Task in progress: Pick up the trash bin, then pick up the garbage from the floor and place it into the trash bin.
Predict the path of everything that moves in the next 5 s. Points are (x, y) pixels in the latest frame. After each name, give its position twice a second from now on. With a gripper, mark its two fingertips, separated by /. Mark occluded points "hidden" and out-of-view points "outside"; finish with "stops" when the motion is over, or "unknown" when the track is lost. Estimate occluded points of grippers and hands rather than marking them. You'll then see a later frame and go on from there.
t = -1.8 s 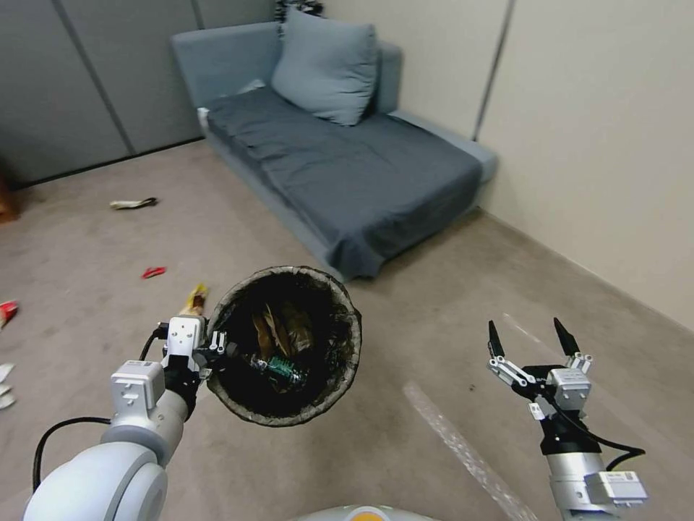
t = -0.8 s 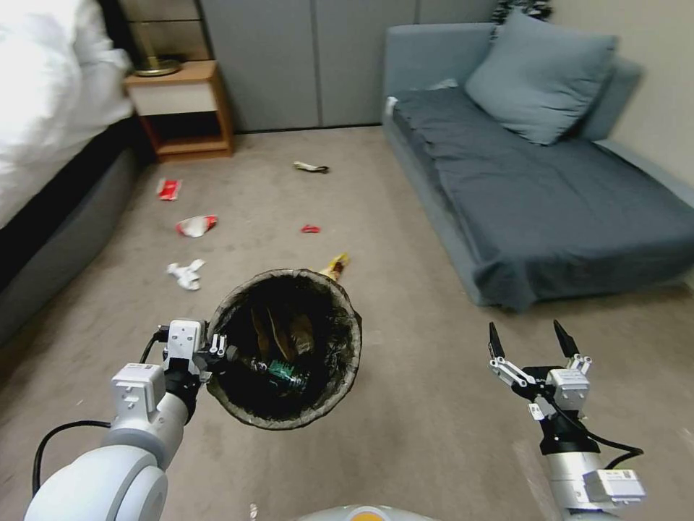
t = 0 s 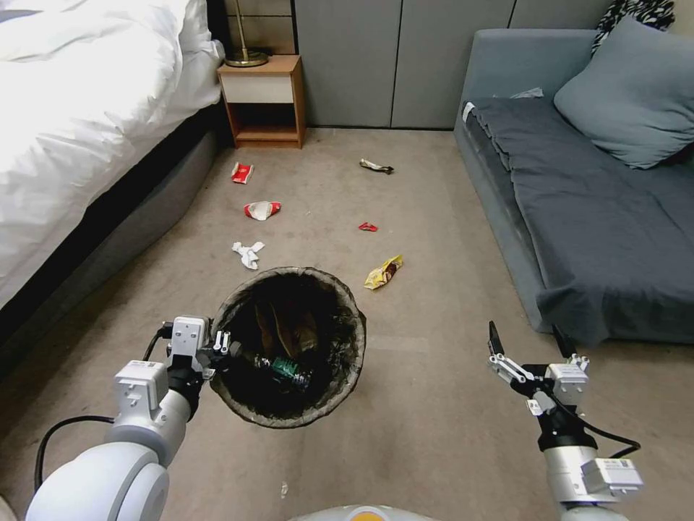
yellow snack wrapper: (384, 272) (384, 275) (386, 293) (388, 312) (389, 325) (391, 339) (391, 354) (391, 366) stops
small red wrapper: (368, 227) (369, 229) (370, 242) (371, 255) (371, 264) (372, 274) (372, 284) (372, 292) stops
robot's right gripper: (554, 324)/(493, 324) (555, 323)/(494, 321) (554, 324)/(493, 322) (552, 327)/(492, 326) (550, 330)/(490, 329) (549, 329)/(489, 328) (546, 329)/(486, 329) (509, 334)/(458, 333) (459, 331)/(420, 327) (439, 337)/(405, 331) (427, 339)/(395, 331)

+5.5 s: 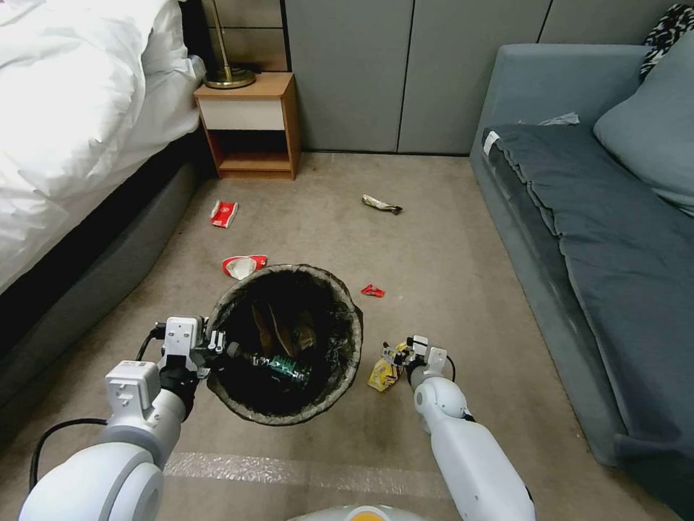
yellow snack wrapper: (391, 366) (390, 367) (390, 365) (393, 360) (406, 343) (417, 315) (398, 271) (348, 276) (325, 310) (315, 325) (295, 333)
robot's right gripper: (416, 353)/(384, 345) (408, 357)/(377, 348) (406, 359)/(384, 353) (403, 359)/(399, 358) (406, 356)/(406, 356) (427, 294)/(427, 294) (426, 225)/(426, 226) (358, 242)/(358, 242) (308, 293)/(308, 293) (311, 286)/(292, 304) (343, 273)/(297, 313)

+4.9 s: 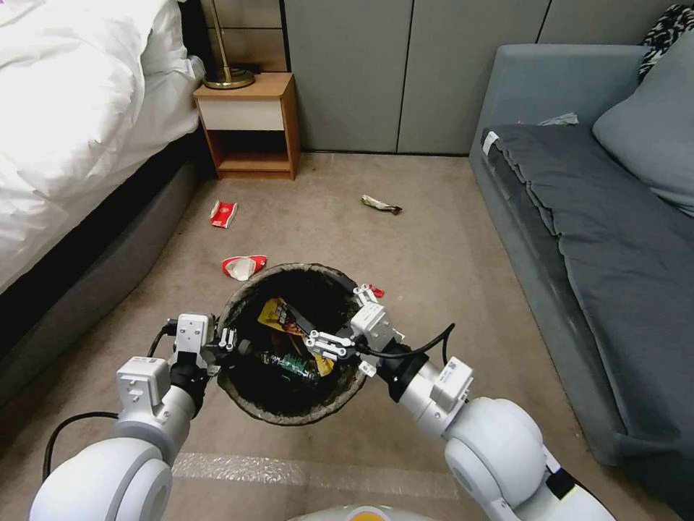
black-lined trash bin: (295, 344) (292, 341) (279, 338) (269, 342) (271, 344) (272, 345) (274, 346) (275, 344) (277, 345) stops
yellow snack wrapper: (295, 333) (293, 330) (280, 327) (270, 330) (272, 331) (273, 333) (275, 333) (277, 332) (280, 333) stops
small red wrapper: (372, 292) (372, 292) (372, 292) (372, 297) (374, 325) (375, 353) (377, 375) (377, 391) stops
robot's left gripper: (234, 309)/(234, 309) (232, 308)/(233, 308) (216, 302)/(217, 302) (206, 309)/(207, 309) (208, 312)/(209, 312) (211, 312)/(211, 312) (212, 311)/(213, 311) (214, 311)/(214, 311) (215, 312)/(216, 312) stops
robot's right gripper: (335, 275)/(294, 311) (413, 228)/(353, 256) (504, 237)/(442, 248) (537, 280)/(474, 288) (536, 285)/(475, 290) (531, 287)/(471, 293) (524, 291)/(465, 298) (509, 295)/(454, 302) (444, 320)/(404, 333) (417, 332)/(382, 348) (401, 338)/(370, 359)

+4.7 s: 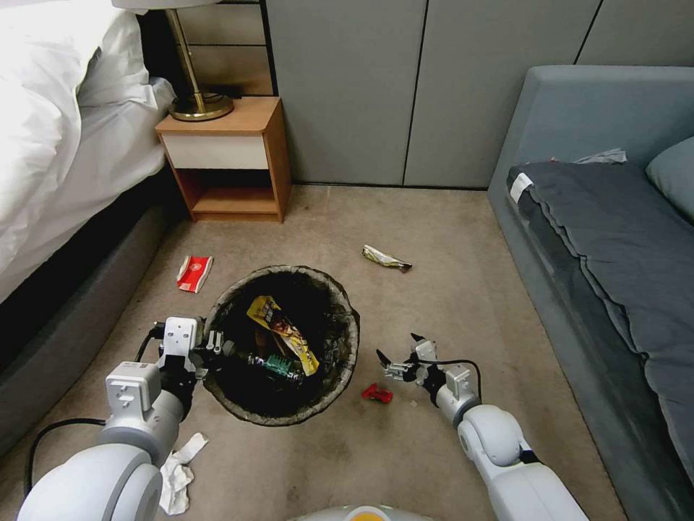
robot's left gripper: (219, 311)/(220, 311) (220, 308)/(221, 308) (221, 308)/(222, 308) (222, 306)/(223, 306) (223, 304)/(224, 304) (223, 303)/(224, 303) (224, 303)/(225, 304) (224, 305)/(225, 305) (225, 304)/(225, 305) (226, 301)/(227, 302) (227, 299)/(228, 299)
robot's right gripper: (411, 335)/(378, 351) (398, 346)/(369, 370) (392, 358)/(368, 387) (393, 374)/(369, 404) (392, 378)/(368, 408) (388, 377)/(364, 407) (388, 378)/(363, 407) (386, 379)/(361, 407) (377, 384)/(365, 398) (372, 395)/(372, 395) (374, 394)/(374, 394)

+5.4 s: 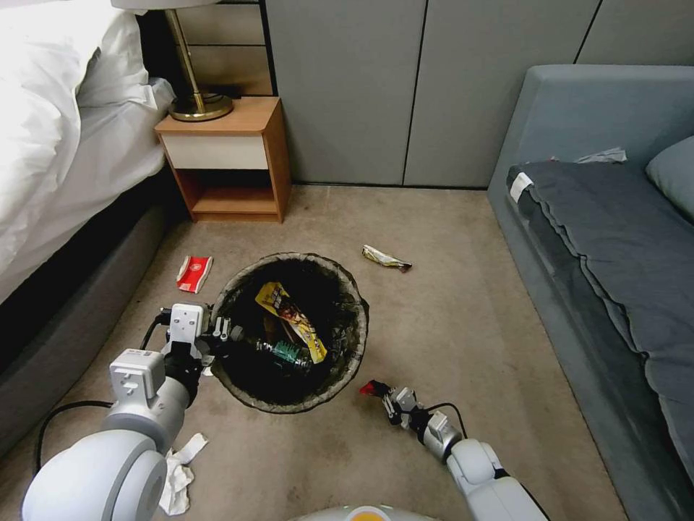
small red wrapper: (372, 389) (383, 356) (394, 323) (394, 288) (386, 253) (368, 235) (317, 276) hidden hidden hidden hidden
robot's right gripper: (375, 379)/(375, 379) (379, 356)/(379, 356) (397, 317)/(397, 317) (411, 275)/(411, 275) (423, 221)/(422, 221) (369, 227)/(369, 227) (310, 277)/(310, 277) (289, 304)/(289, 304) (298, 291)/(280, 314) (326, 255)/(281, 307) (415, 222)/(363, 261)

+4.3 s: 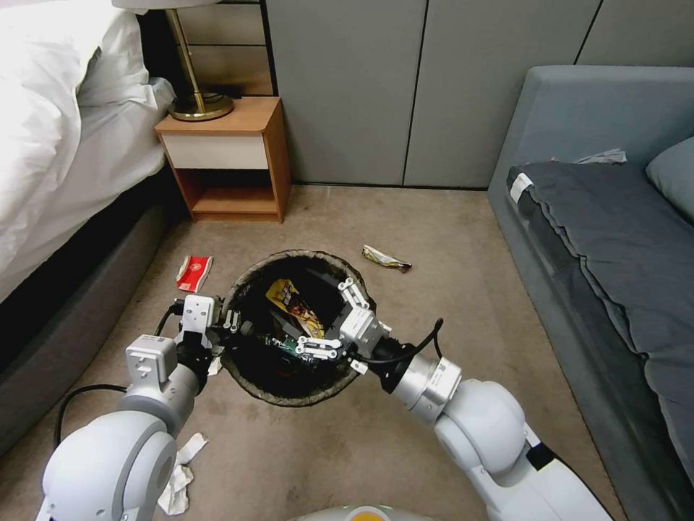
robot's right gripper: (310, 271)/(275, 314) (372, 228)/(320, 276) (480, 226)/(423, 248) (519, 279)/(460, 288) (520, 295)/(462, 302) (521, 295)/(463, 302) (520, 295)/(462, 302) (519, 296)/(461, 303) (516, 296)/(459, 303) stops

